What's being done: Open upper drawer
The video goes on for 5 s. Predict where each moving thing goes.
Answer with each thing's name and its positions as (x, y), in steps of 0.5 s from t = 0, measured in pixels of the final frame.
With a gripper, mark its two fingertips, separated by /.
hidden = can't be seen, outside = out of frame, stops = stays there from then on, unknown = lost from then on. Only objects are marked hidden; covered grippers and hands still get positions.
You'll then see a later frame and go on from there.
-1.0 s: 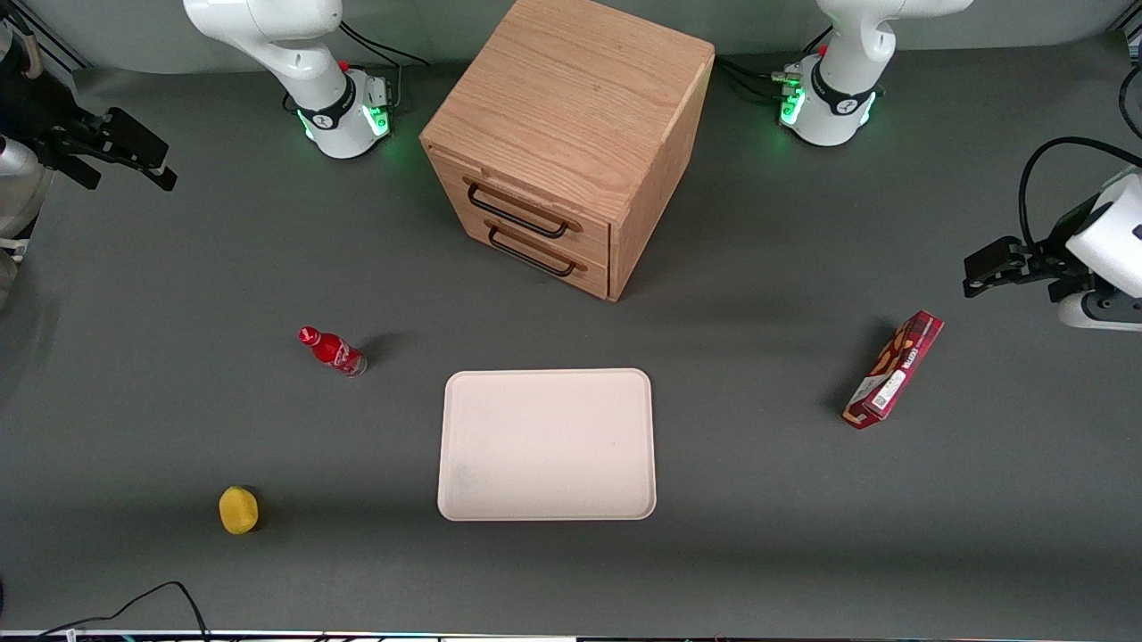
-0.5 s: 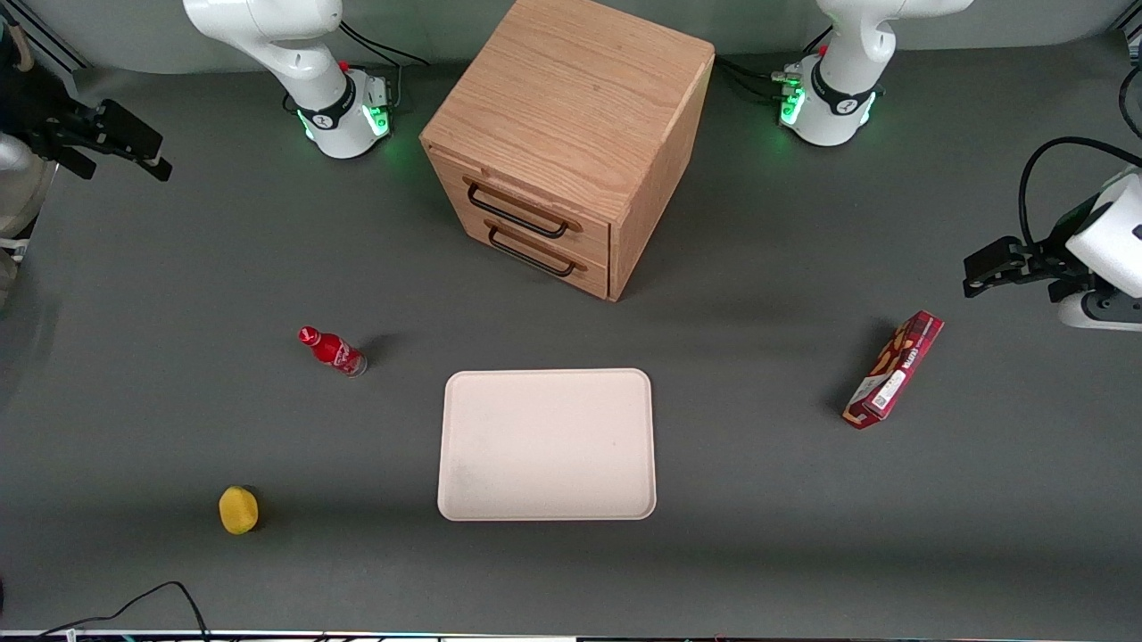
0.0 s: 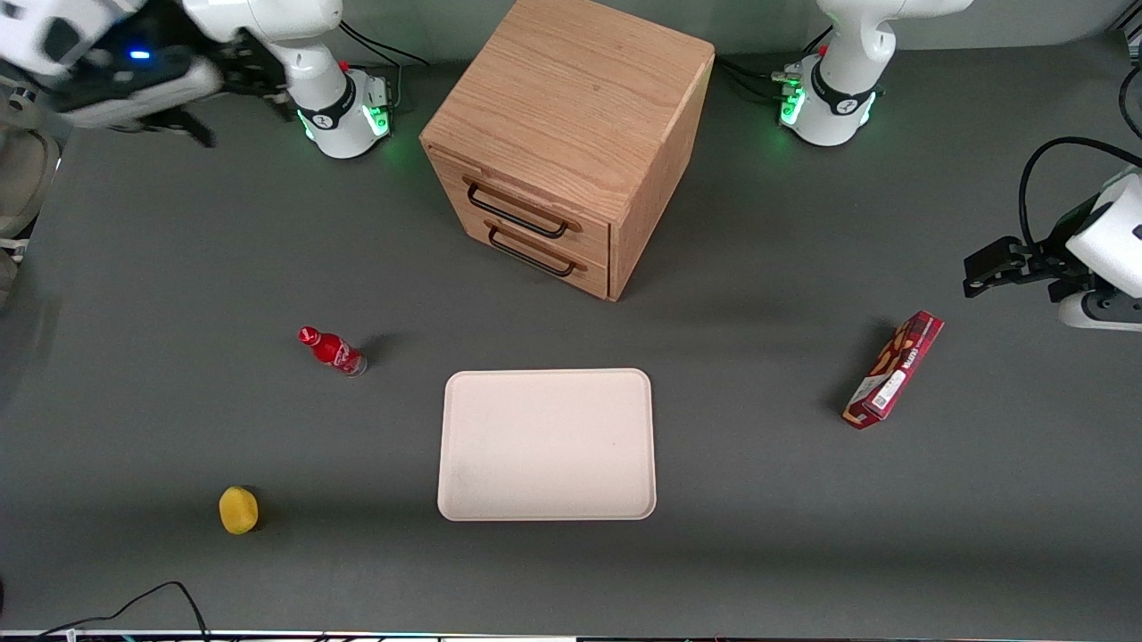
upper wooden drawer with black handle: (559, 139) (559, 139) (559, 139) (559, 139) (559, 139) (554, 146) (541, 169) (520, 206) (498, 243) stops
gripper: (216, 141)/(288, 117) (366, 196)/(412, 144) (428, 255)/(461, 202) (476, 259)/(507, 210) (490, 258)/(520, 212) (485, 264)/(515, 219) (463, 293)/(494, 247) (443, 335)/(476, 289) (403, 372)/(436, 324) (365, 353)/(398, 297) (263, 252)/(328, 211)

